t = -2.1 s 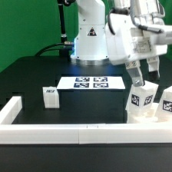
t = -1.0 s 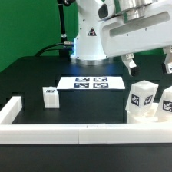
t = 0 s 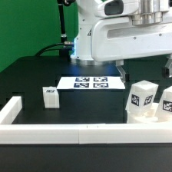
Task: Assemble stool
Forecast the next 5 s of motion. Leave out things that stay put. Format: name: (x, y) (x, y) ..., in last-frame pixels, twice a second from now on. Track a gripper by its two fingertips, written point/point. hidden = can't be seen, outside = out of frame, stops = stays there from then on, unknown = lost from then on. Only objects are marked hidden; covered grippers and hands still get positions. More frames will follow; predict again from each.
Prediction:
white round stool seat: (152, 118) (152, 118) (152, 118) (152, 118) (151, 117) (151, 117) (151, 117) (152, 118) (152, 117) (151, 110) (145, 114)
white stool leg: (141, 98) (141, 98) (141, 98) (141, 99) (142, 101) (145, 101) (152, 102) (164, 103) (166, 103) (170, 101) (160, 98)
white stool leg: (168, 105) (168, 105) (168, 105) (169, 105) (170, 102) (168, 97) (167, 96) (156, 95) (153, 94) (152, 80) (135, 89)
gripper: (130, 81)/(162, 77) (120, 92)/(146, 87) (126, 95)/(154, 89) (131, 93)/(149, 91) (134, 91)/(151, 93) (142, 92)/(154, 95) (147, 91)/(156, 95) outside/(170, 99) outside/(170, 99) outside outside

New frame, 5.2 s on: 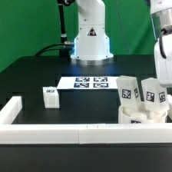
white round stool seat: (143, 116) (143, 116) (143, 116) (143, 116) (143, 116) (143, 116) (142, 116) (140, 115) (138, 115) (139, 114) (143, 113)
white stool leg: (129, 93) (129, 93) (129, 93) (129, 93) (129, 93) (129, 93) (129, 93) (129, 92) (129, 91) (133, 91) (144, 90)
gripper: outside outside outside (162, 75)/outside (157, 74)/outside (147, 76)/outside (147, 79)/(170, 75) (148, 88)/(170, 84) (148, 91)/(163, 89) (148, 90)/(164, 90) (152, 91)/(168, 93)

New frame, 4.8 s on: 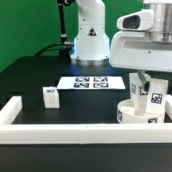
white round stool seat: (141, 113) (146, 113) (149, 113) (150, 114) (150, 115) stops
white stool leg: (157, 97) (160, 98) (163, 99) (162, 101) (162, 102) (164, 102) stops
white stool leg: (140, 90) (150, 90) (155, 90) (157, 91) (156, 91) (154, 92) (153, 92) stops
gripper: (150, 91)/(167, 93) (156, 91)/(168, 94) (157, 91)/(166, 94) (163, 92)/(162, 96) (166, 93)/(160, 96) (170, 93)/(161, 97) outside/(160, 96) outside/(159, 96) outside/(165, 88) outside/(168, 77) outside/(167, 77)

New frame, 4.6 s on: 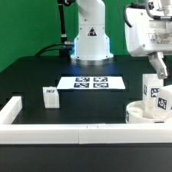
gripper: outside/(168, 77) outside/(165, 74) outside/(165, 66) outside/(165, 67) (143, 62)/(140, 53) (120, 59)/(129, 47) (77, 64)/(100, 55) (42, 66)/(71, 64) (23, 70)/(56, 74) (27, 76)/(59, 77) (45, 80)/(76, 75)

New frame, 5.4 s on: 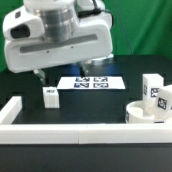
white stool leg: (51, 97) (51, 97) (51, 97) (51, 97) (51, 97) (51, 97) (67, 93) (103, 86) stops
gripper: (50, 81)/(80, 76) (31, 89)/(60, 90) (36, 89)/(63, 90) (44, 87)/(70, 87) (43, 92)/(69, 92) (42, 98)/(68, 98) (51, 98)/(58, 98) (55, 99)/(55, 99) (56, 92)/(66, 93) (60, 79)/(84, 80) (70, 74)/(94, 75)

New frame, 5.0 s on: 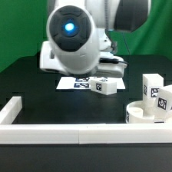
white stool leg: (103, 86) (103, 86) (103, 86) (103, 86) (103, 86) (103, 86) (100, 86) (99, 86) (98, 87) (100, 81) (102, 76)
gripper: (70, 74)/(94, 75) (81, 73)/(104, 75) (91, 72)/(115, 75) (92, 73)/(115, 76) (98, 75)/(120, 78) (94, 79)/(116, 83) (89, 81)/(111, 84) (88, 82)/(106, 85) (92, 82)/(103, 84) (92, 82)/(103, 84) (97, 62)/(109, 63)

